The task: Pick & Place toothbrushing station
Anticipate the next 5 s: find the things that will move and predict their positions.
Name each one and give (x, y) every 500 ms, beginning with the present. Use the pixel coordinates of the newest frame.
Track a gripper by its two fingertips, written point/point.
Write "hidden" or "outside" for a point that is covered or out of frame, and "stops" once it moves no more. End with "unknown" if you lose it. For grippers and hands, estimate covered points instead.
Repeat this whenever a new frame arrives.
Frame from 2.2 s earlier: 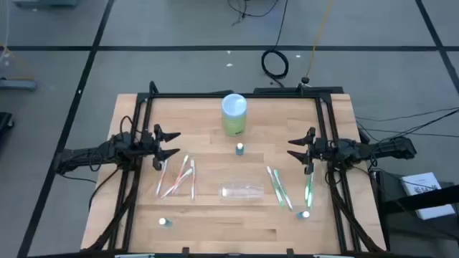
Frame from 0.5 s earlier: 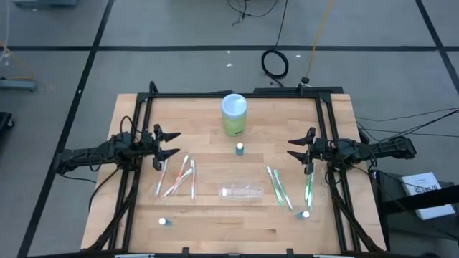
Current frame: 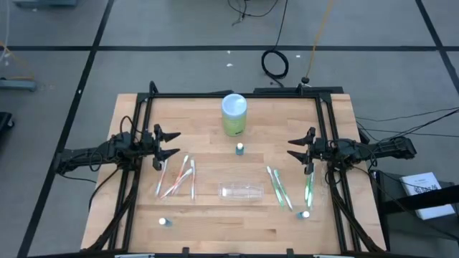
robot's right gripper: (286, 153)/(287, 144) (286, 153)/(287, 144) (286, 153)/(287, 144) (287, 151)/(288, 142) (291, 150)/(290, 144) (313, 174)/(304, 166) (291, 202)/(285, 186) (304, 220)/(305, 206) (305, 220)/(308, 206) (304, 220)/(306, 210) (303, 221)/(304, 211)

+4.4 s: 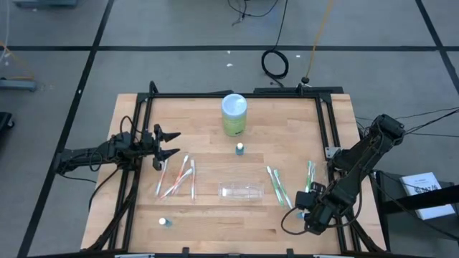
small teal bottle with white cap: (303, 215) (303, 215) (303, 215) (303, 215) (303, 214) (282, 209) (259, 203) (246, 194) hidden hidden hidden
robot's right gripper: (305, 218)/(307, 209) (303, 221)/(304, 211) (305, 218)/(306, 209) (305, 216)/(306, 211) (305, 216)/(306, 211) (289, 216)/(288, 211) (265, 203)/(263, 198) (252, 193)/(251, 188) (244, 188)/(242, 184) stops

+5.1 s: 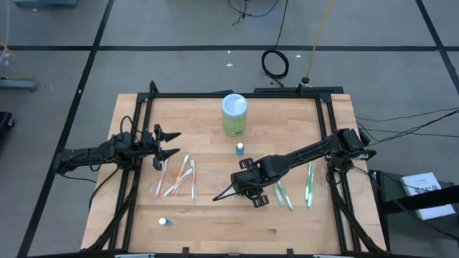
robot's left gripper: (180, 139)/(180, 149) (180, 139)/(180, 149) (180, 139)/(180, 149) (180, 139)/(180, 149) (180, 139)/(180, 149) (180, 139)/(180, 149) (176, 135)/(176, 144) (180, 136)/(180, 144) (192, 168)/(189, 180) (169, 206)/(171, 218) (162, 218)/(166, 229)
robot's right gripper: (248, 189)/(246, 184) (249, 191)/(246, 184) (250, 190)/(247, 179) (268, 175)/(267, 163) (276, 160)/(276, 149) (282, 145)/(284, 135) (283, 142)/(284, 133) (283, 139)/(285, 130) (285, 133)/(287, 124) (287, 127)/(290, 118) (290, 124)/(293, 115)

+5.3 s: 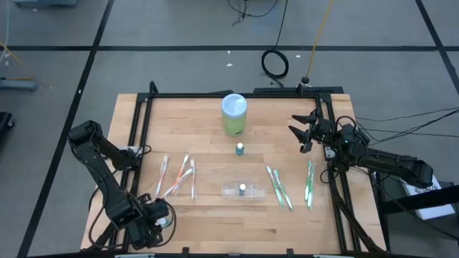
small teal bottle with white cap: (165, 222) (165, 222) (165, 222) (165, 222) (172, 218) (205, 191) (221, 181) (230, 176) (239, 180) (239, 181) (243, 188)
robot's left gripper: (159, 217)/(162, 229) (162, 217)/(164, 229) (164, 222)/(164, 227) (165, 223)/(165, 223) (172, 220)/(172, 221) (207, 188)/(207, 188) (226, 174)/(226, 174) (234, 166)/(234, 166) (236, 178)/(236, 178) (236, 181)/(236, 181) (237, 187)/(237, 187)
robot's right gripper: (290, 124)/(293, 115) (289, 125)/(292, 116) (290, 125)/(292, 116) (290, 125)/(292, 116) (290, 125)/(292, 116) (290, 124)/(293, 115) (289, 127)/(291, 118) (274, 138)/(275, 128) (266, 144)/(268, 134) stops

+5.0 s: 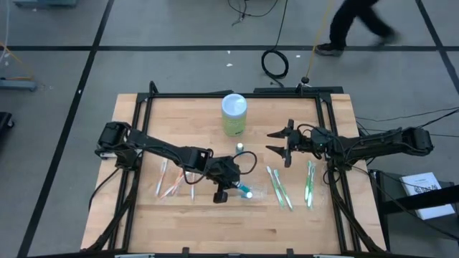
small teal bottle with white cap: (240, 149) (240, 149) (240, 149) (240, 149) (240, 149) (240, 149) (240, 149) (240, 149) (236, 151) (233, 155) (229, 157)
robot's left gripper: (237, 187)/(237, 187) (242, 183)/(241, 189) (237, 168)/(235, 176) (234, 150)/(234, 157) (216, 136)/(216, 144) (200, 128)/(202, 136) stops
robot's right gripper: (266, 144)/(267, 135) (266, 145)/(267, 135) (266, 145)/(267, 135) (266, 145)/(267, 135) (252, 149)/(254, 141) (238, 154)/(239, 145) (235, 151)/(237, 142) (238, 151)/(239, 142) (238, 148)/(239, 143) (238, 145)/(239, 142) (240, 147)/(240, 146)

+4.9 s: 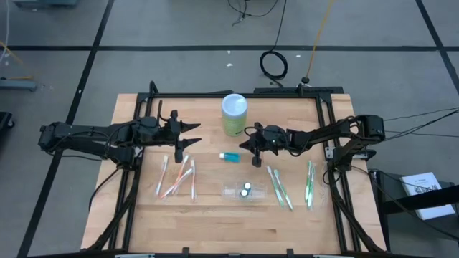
robot's left gripper: (200, 130)/(202, 138) (200, 130)/(202, 138) (200, 130)/(201, 138) (200, 130)/(201, 138) (202, 130)/(203, 138) (213, 141)/(214, 149) (226, 151)/(225, 159) (230, 151)/(230, 160) (238, 156)/(236, 165) (239, 160)/(238, 166) (238, 164)/(238, 164)
robot's right gripper: (239, 145)/(239, 145) (232, 159)/(233, 148) (230, 165)/(231, 153) (231, 163)/(232, 157) (232, 157)/(232, 150) (234, 157)/(233, 150) (237, 156)/(236, 148) (236, 160)/(234, 152) (238, 163)/(234, 155) stops

